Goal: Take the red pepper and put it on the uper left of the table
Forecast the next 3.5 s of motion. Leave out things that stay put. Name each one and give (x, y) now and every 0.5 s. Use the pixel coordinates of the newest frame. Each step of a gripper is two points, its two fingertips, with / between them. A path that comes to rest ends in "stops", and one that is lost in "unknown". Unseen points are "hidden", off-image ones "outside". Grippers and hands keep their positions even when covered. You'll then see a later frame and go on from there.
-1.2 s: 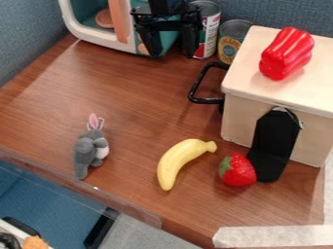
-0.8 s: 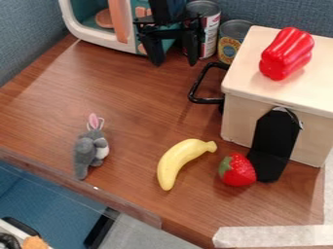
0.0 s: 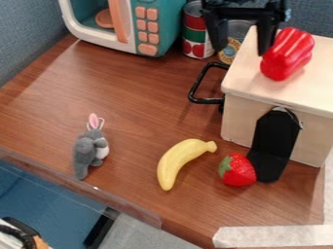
red toy pepper: (287, 54) (287, 54) (286, 53) (285, 52) (283, 51) (200, 41) (140, 52) (135, 74)
black robot gripper: (220, 50)/(262, 55) (244, 46)/(290, 53) (248, 52)/(292, 60) (252, 58)/(293, 68) (256, 64)/(295, 75) (180, 55)/(215, 58) (123, 68)/(156, 68) (120, 88)/(148, 90)

